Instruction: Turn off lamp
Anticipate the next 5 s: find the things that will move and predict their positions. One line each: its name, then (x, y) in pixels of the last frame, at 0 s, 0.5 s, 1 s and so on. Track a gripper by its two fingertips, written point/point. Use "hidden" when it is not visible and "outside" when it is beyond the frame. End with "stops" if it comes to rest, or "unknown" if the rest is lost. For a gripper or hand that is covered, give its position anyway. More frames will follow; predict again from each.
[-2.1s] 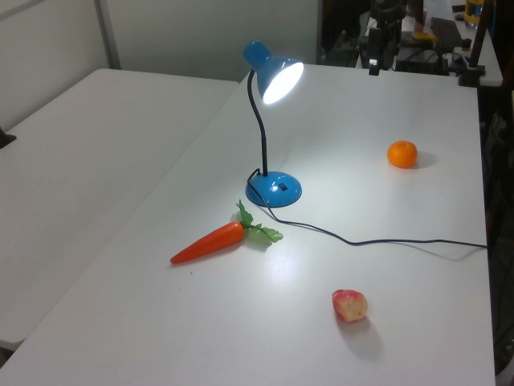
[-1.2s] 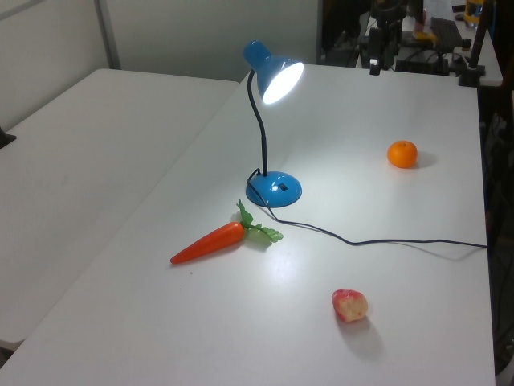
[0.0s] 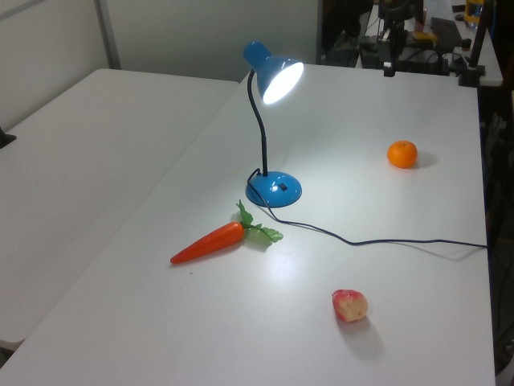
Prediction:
gripper: (390, 77)/(389, 77) (389, 88)/(389, 89) (368, 110)/(368, 111) (350, 127)/(349, 127) (332, 142)/(331, 143) (318, 156)/(316, 157) (308, 168)/(307, 169) (292, 175)/(290, 176) (288, 172)/(286, 173) (286, 179)/(283, 180) (287, 183)/(284, 184)

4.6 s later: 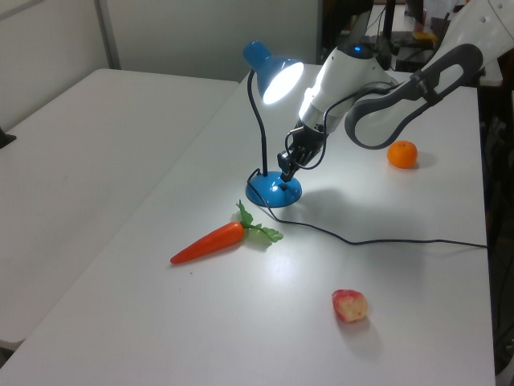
gripper: (286, 179)/(283, 180) (287, 187)/(284, 188) (286, 188)/(283, 189) (286, 189)/(284, 190) (287, 189)/(284, 190) (288, 189)/(285, 190) (305, 184)/(302, 186) (333, 150)/(330, 152) (366, 117)/(363, 119) (384, 91)/(379, 95) (391, 67)/(376, 76)

